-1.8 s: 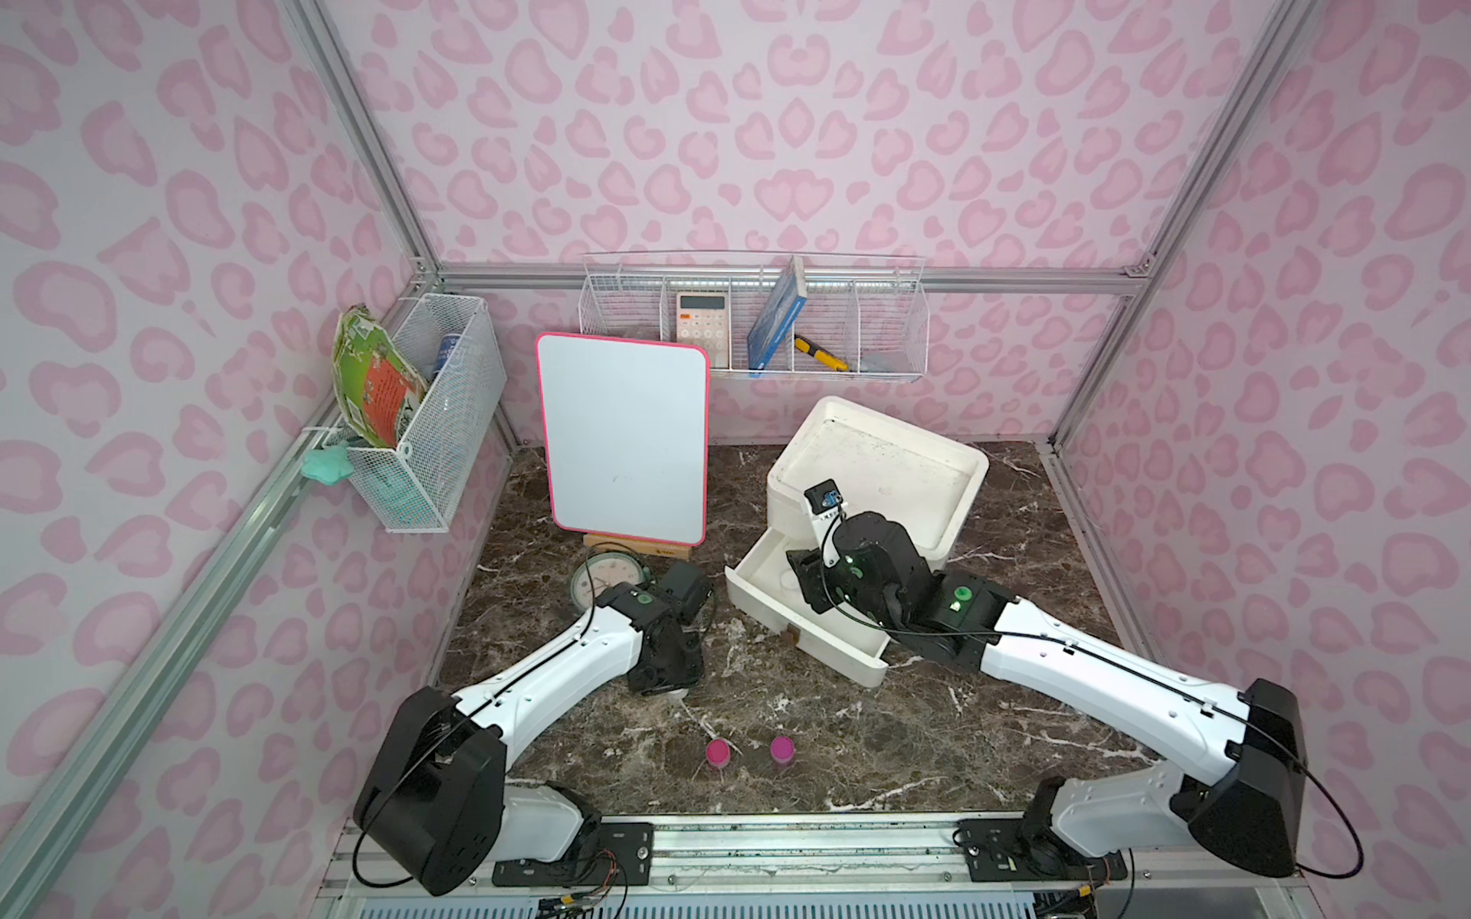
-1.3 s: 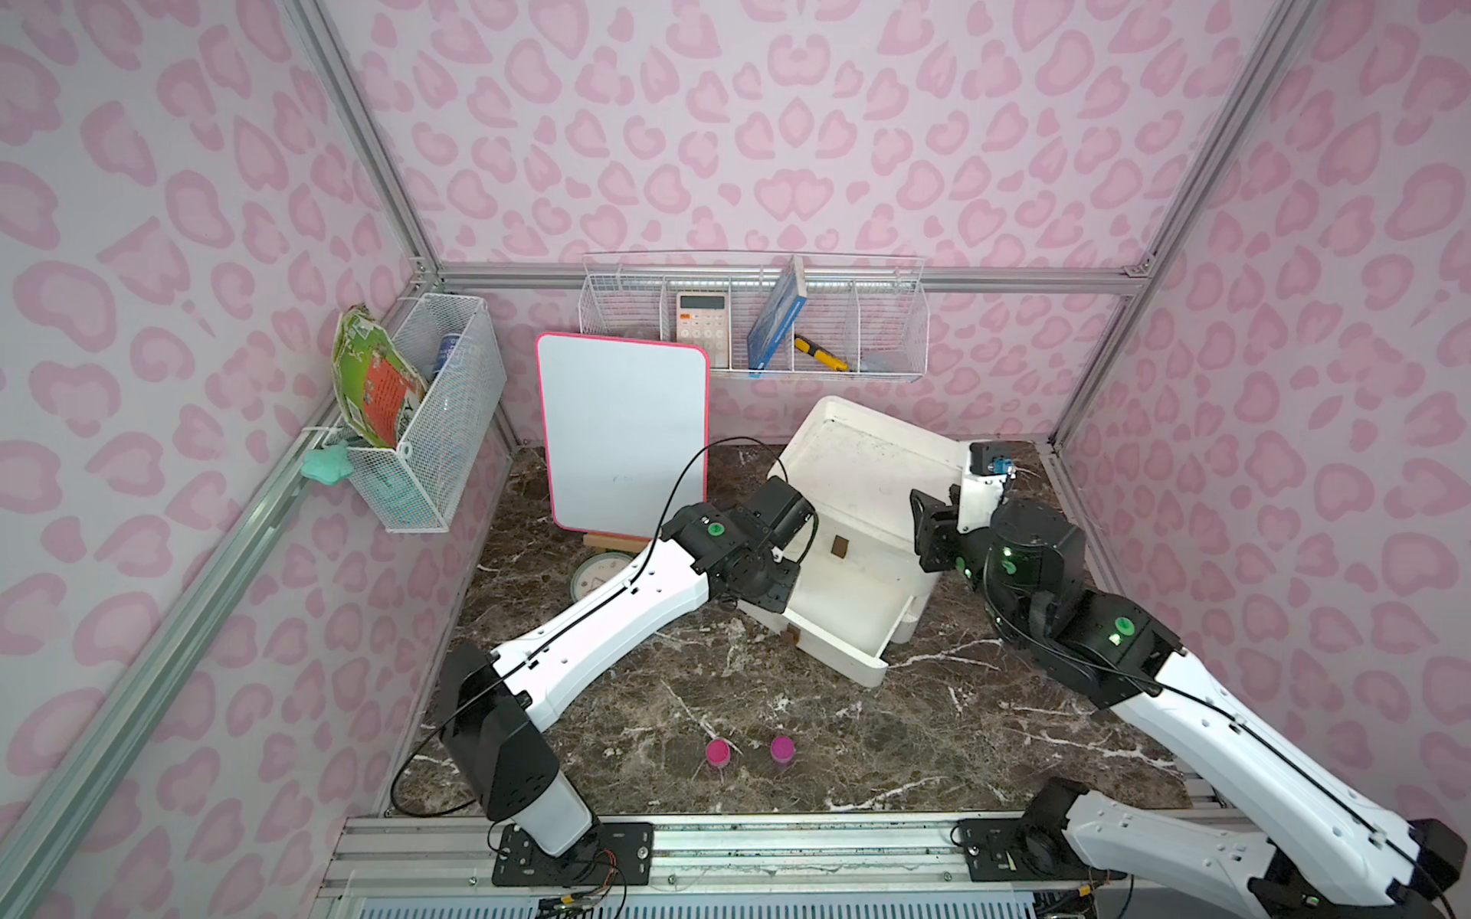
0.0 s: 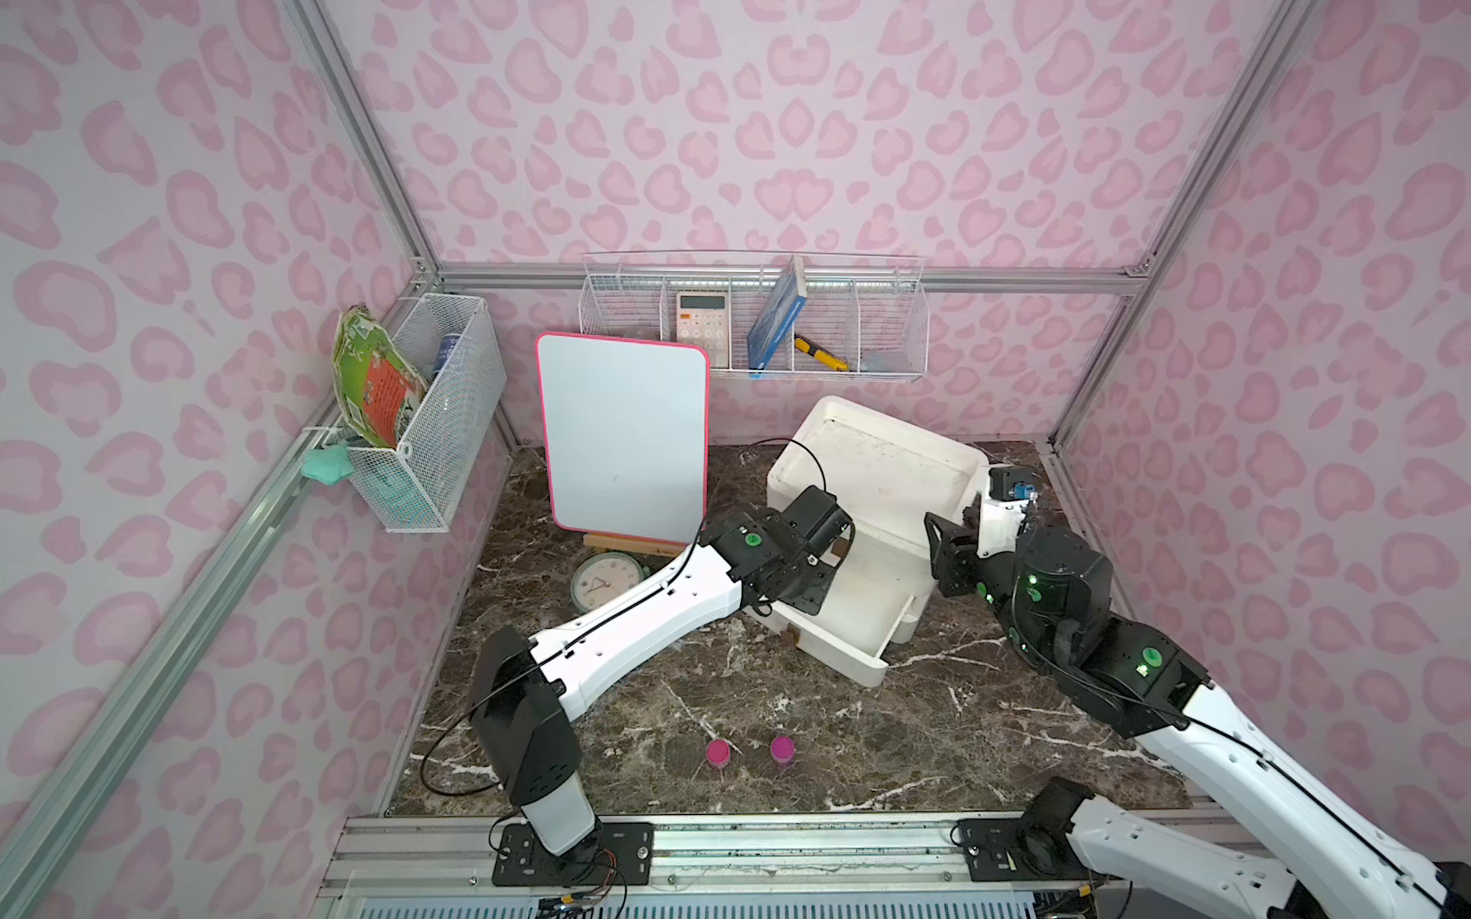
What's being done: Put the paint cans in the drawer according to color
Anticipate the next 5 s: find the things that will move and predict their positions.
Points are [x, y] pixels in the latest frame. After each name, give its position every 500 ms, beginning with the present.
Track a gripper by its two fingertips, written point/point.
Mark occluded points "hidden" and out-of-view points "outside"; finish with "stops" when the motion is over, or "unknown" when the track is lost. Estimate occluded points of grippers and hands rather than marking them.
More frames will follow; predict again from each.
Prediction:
robot's left gripper: [798, 571]/[818, 580] [735, 558]/[758, 559] [695, 585]/[718, 578] [687, 593]/[709, 582] [683, 592]/[704, 580] [676, 596]/[696, 582] [669, 682]/[687, 668] [670, 691]/[701, 663] [554, 643]/[590, 599] [544, 659]/[580, 616] [546, 658]/[580, 619]
robot's right gripper: [925, 517]/[960, 513] [799, 635]/[827, 597] [729, 634]/[751, 594] [696, 621]/[717, 585] [681, 613]/[696, 583] [679, 611]/[699, 575] [735, 641]/[760, 602] [746, 644]/[771, 606] [685, 692]/[702, 655] [660, 701]/[679, 669] [666, 695]/[680, 673]

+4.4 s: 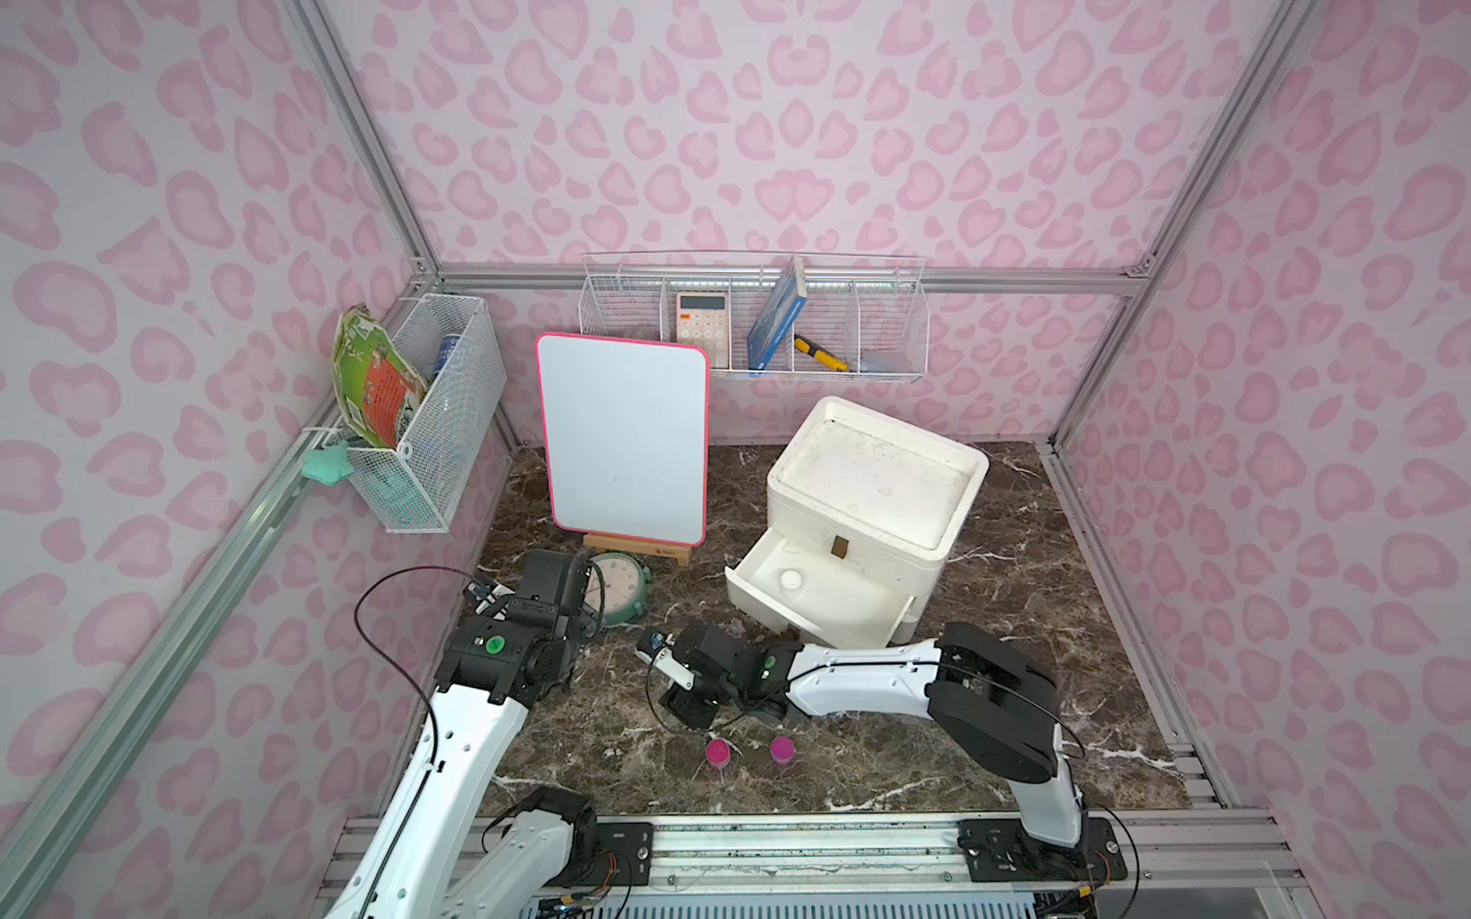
white paint can: hidden hidden hidden hidden hidden hidden [837, 604] [840, 599] [860, 574] hidden hidden
white paint can: [791, 579] hidden hidden hidden [791, 579] [791, 579] [791, 579] [794, 575] [814, 556] hidden hidden
white drawer with brown handle: [821, 602] [821, 602] [821, 602] [821, 602] [821, 602] [821, 602] [821, 602] [825, 597] [848, 574] [858, 564] [867, 556]
robot's left gripper: [543, 660]/[580, 616] [546, 659]/[580, 618] [547, 655]/[580, 617] [583, 626]/[615, 594] [605, 617]/[637, 587] [652, 618]/[688, 599] [738, 644]/[776, 658] [779, 619]/[815, 639] [798, 589]/[834, 606] [805, 573]/[843, 586] [818, 547]/[855, 559]
robot's right gripper: [661, 702]/[681, 668] [664, 696]/[680, 671] [667, 669]/[677, 654] [790, 592]/[805, 581] [820, 607]/[836, 599] [806, 601]/[837, 584] [858, 562]/[890, 547] [875, 553]/[908, 541] [916, 513]/[953, 511] [967, 482]/[1010, 488] [966, 482]/[1004, 488]

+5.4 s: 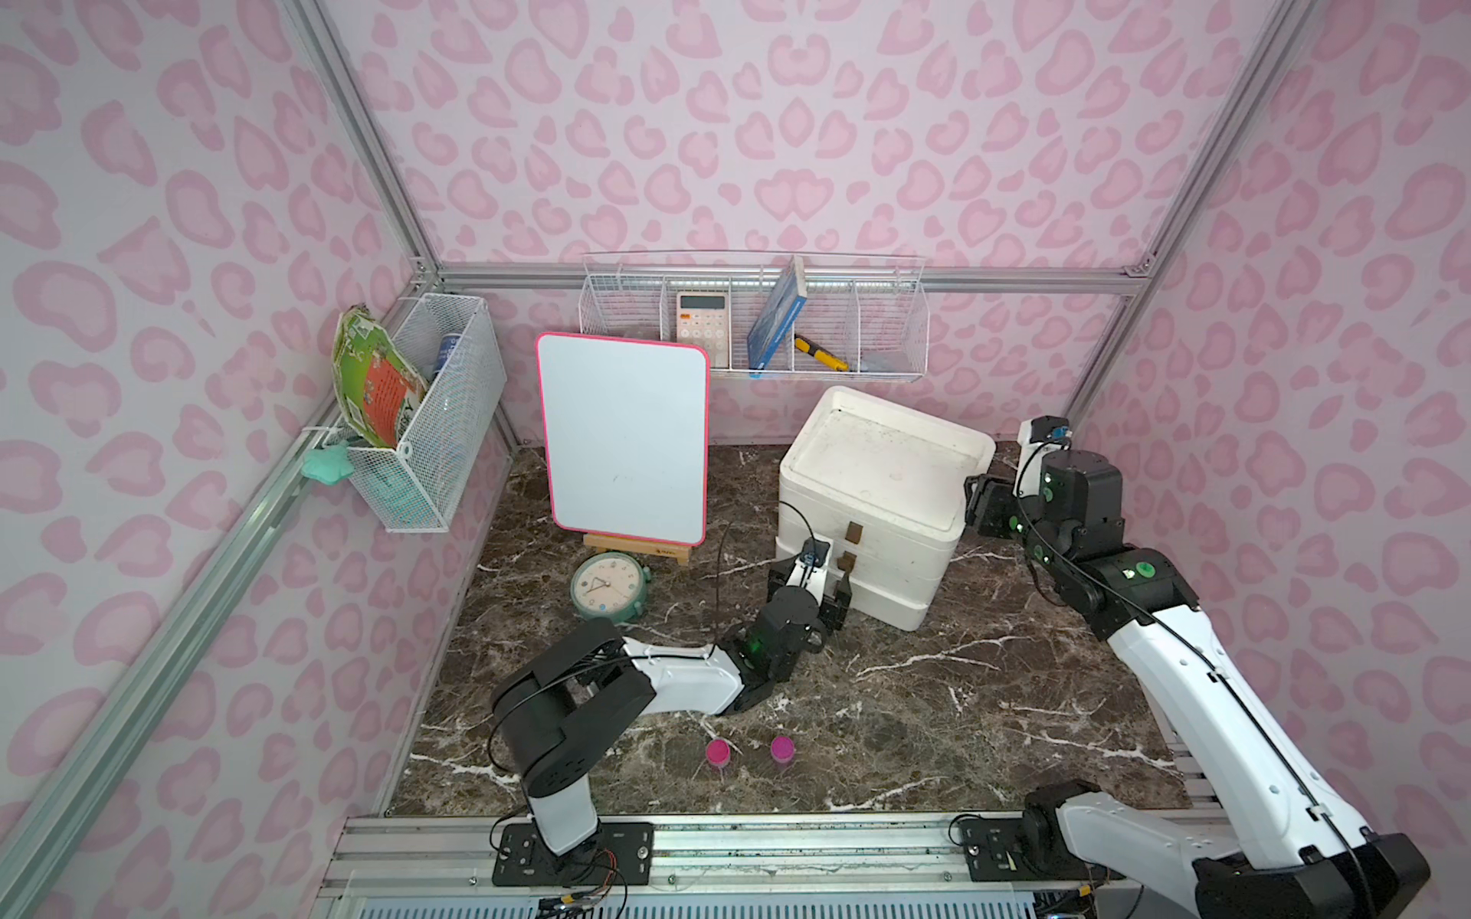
white drawer with brown handle: [876, 505] [876, 505] [876, 505] [874, 508] [866, 519] [857, 534] [847, 551] stops
robot's left gripper: [805, 552]/[848, 569] [826, 520]/[864, 539] [830, 518]/[862, 534] [846, 524]/[851, 527] [841, 533]/[844, 534] [824, 561]/[827, 563] [809, 582]/[812, 584] [803, 591]/[806, 593] [714, 542]/[758, 553] [587, 581]/[629, 557] [571, 618]/[608, 585]
robot's right gripper: [967, 481]/[1007, 486] [966, 482]/[1005, 488] [968, 482]/[1006, 488] [970, 482]/[1006, 487] [971, 482]/[1006, 487] [971, 479]/[1007, 484] [971, 477]/[1007, 482] [961, 477]/[998, 480] [863, 509]/[903, 488] [733, 721]/[740, 668] [718, 785]/[717, 735]

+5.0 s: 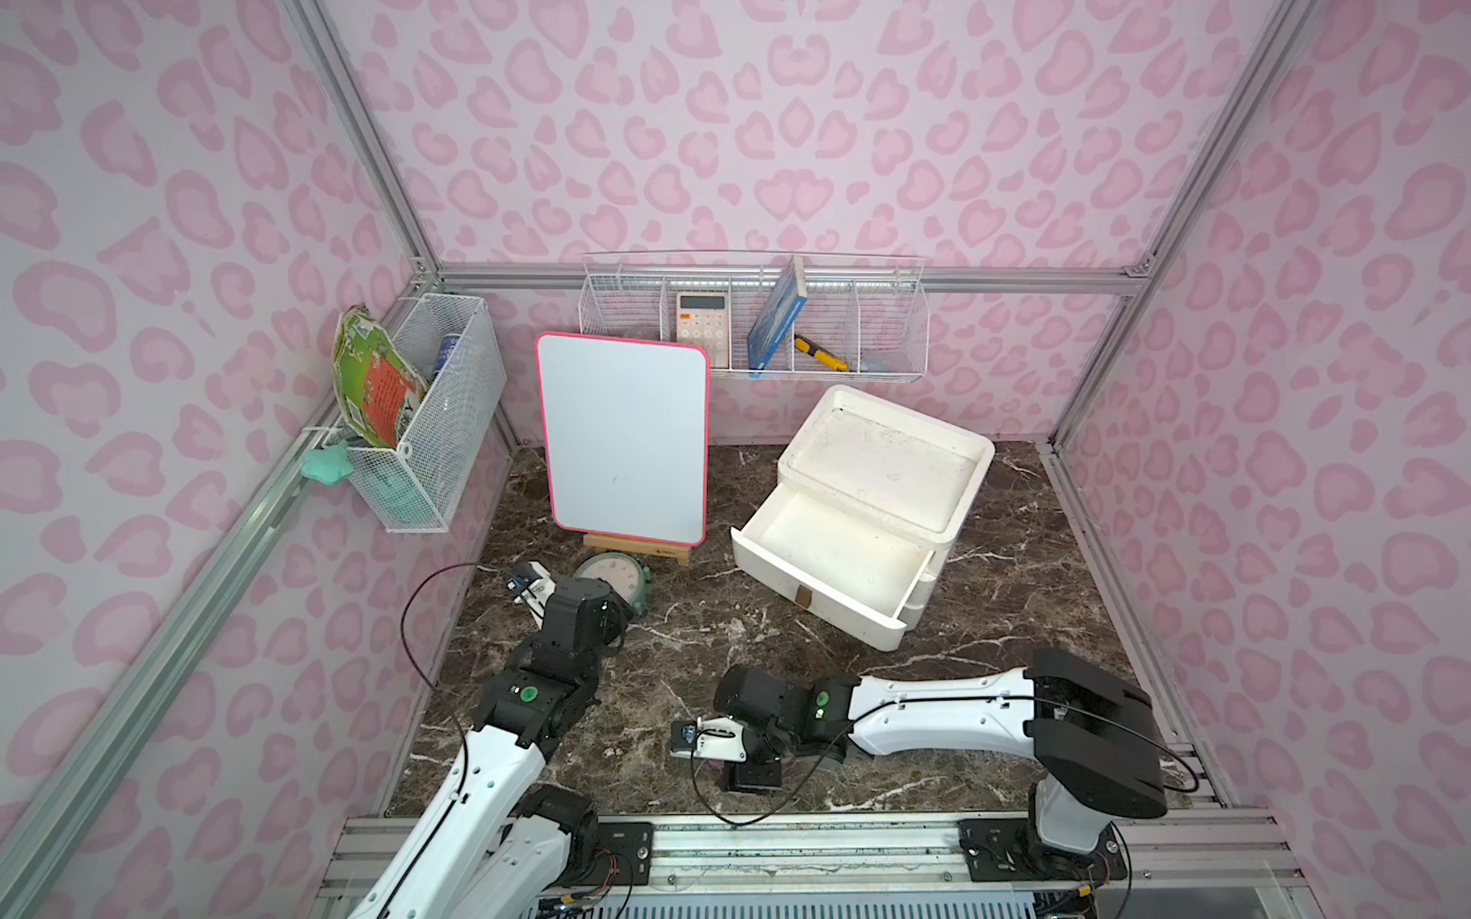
pink paint can: hidden hidden hidden [745, 579] hidden hidden hidden [811, 549] stops
magenta paint can: hidden hidden hidden [781, 749] [781, 749] [781, 749] [781, 749] [781, 749] [781, 749] [777, 738] [767, 712]
robot's left gripper: [571, 618]/[608, 585] [568, 623]/[605, 589] [570, 624]/[607, 590] [583, 613]/[620, 583] [597, 598]/[635, 574] [603, 593]/[641, 571] [605, 591]/[643, 570] [599, 590]/[636, 567] stops
robot's right gripper: [718, 785]/[717, 735] [713, 776]/[716, 737] [710, 767]/[711, 743] [780, 523]/[797, 510] [812, 529]/[830, 519] [801, 537]/[818, 527] [795, 535]/[826, 515] [757, 700]/[767, 644] [777, 778]/[788, 726] [783, 758]/[796, 721] [773, 754]/[781, 732]

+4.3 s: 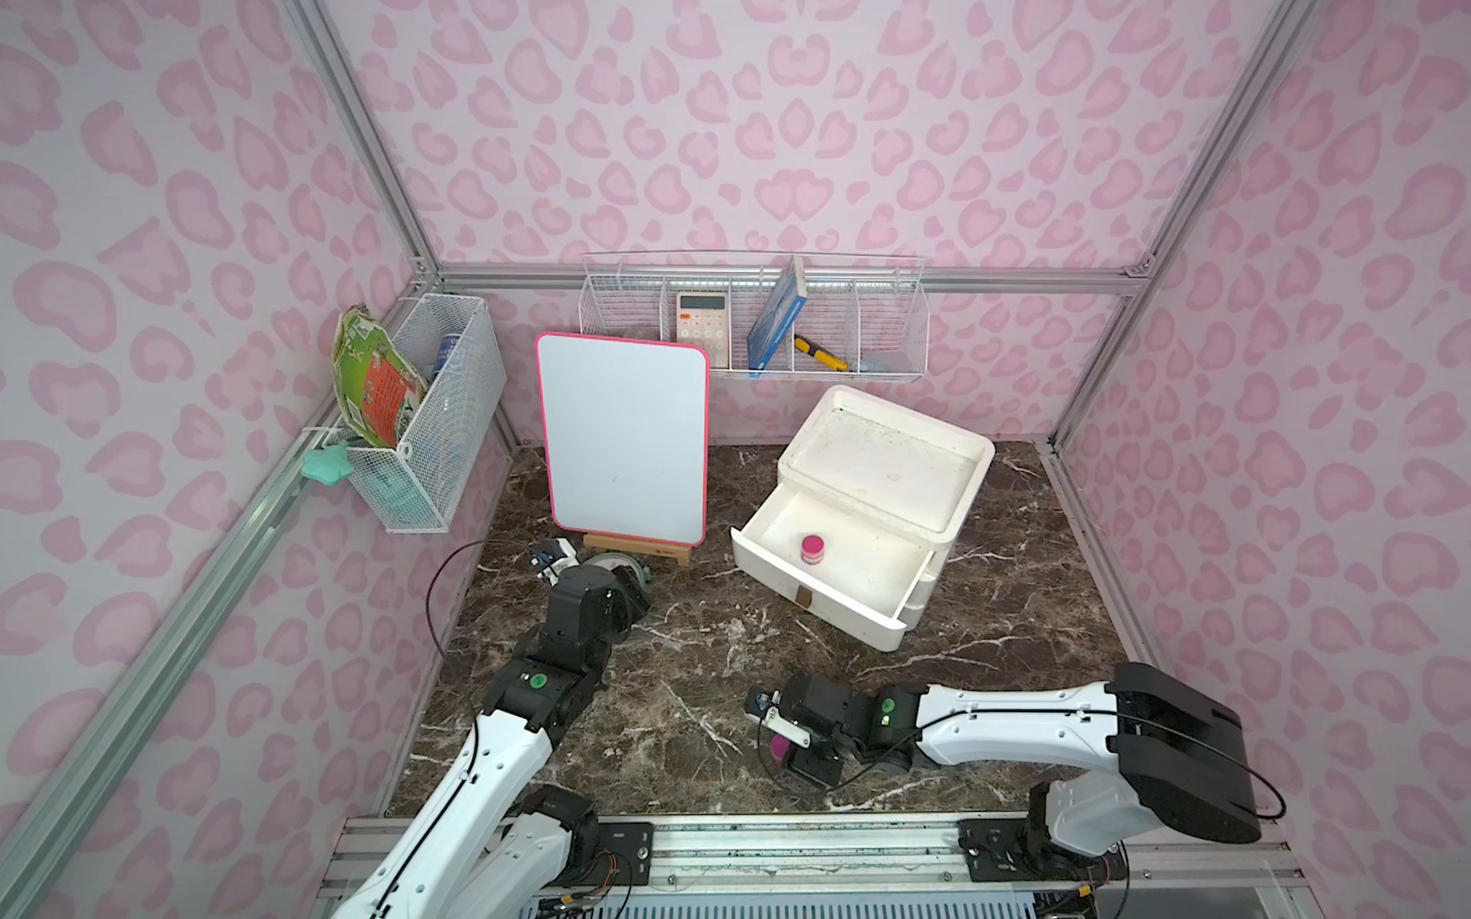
magenta paint can: [781, 749] [771, 722] [760, 695] [800, 595] hidden hidden [850, 565] stops
robot's left gripper: [594, 592]/[631, 568] [592, 596]/[629, 572] [589, 597]/[626, 573] [587, 597]/[624, 574] [585, 596]/[623, 574] [585, 588]/[625, 568] [605, 582]/[644, 568] [733, 590]/[773, 610] [779, 586]/[817, 614] [786, 573]/[825, 600] [787, 567]/[827, 593]
robot's right gripper: [785, 763]/[799, 720] [775, 759]/[785, 729] [766, 744]/[772, 724] [786, 570]/[802, 555] [840, 555]/[857, 544] [843, 570]/[859, 558] [835, 551]/[865, 530] [959, 490]/[1010, 487] [957, 491]/[1009, 493] [970, 478]/[998, 484] [964, 477]/[987, 485]

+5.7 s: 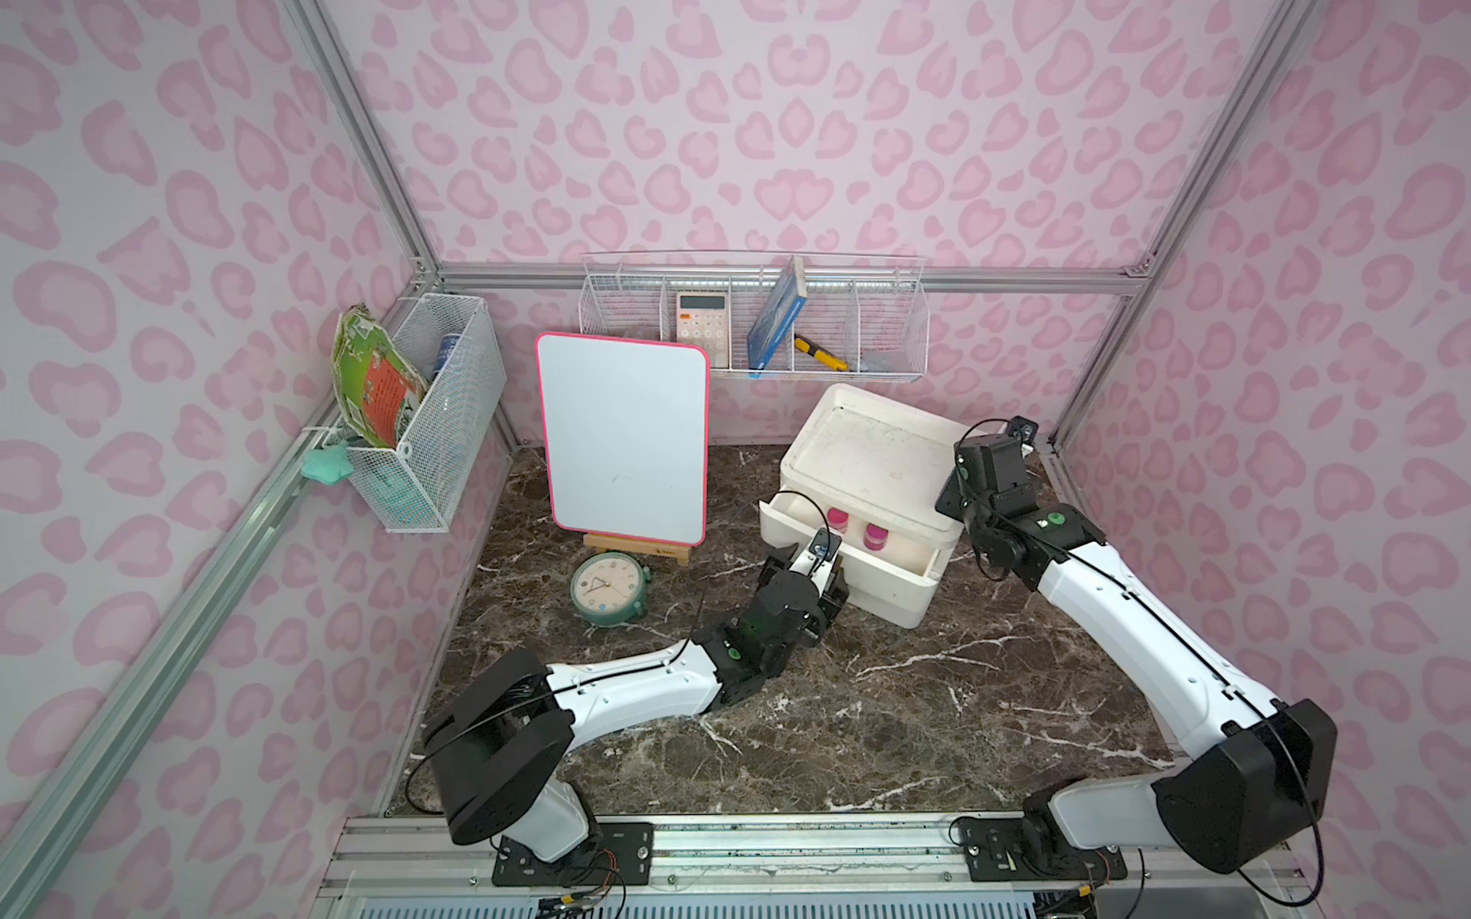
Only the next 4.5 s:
robot's left gripper: [799, 542]/[840, 564] [818, 515]/[860, 535] [801, 510]/[851, 532] [650, 506]/[705, 504] [540, 559]/[590, 537] [524, 571]/[574, 552] [543, 552]/[591, 544] [544, 565]/[592, 556] [550, 578]/[602, 566] [544, 576]/[599, 562]
robot's right gripper: [964, 482]/[976, 487] [964, 482]/[975, 487] [968, 460]/[1014, 480] [1029, 543]/[1094, 565] [987, 574]/[1046, 582] [986, 567]/[1046, 572] stops

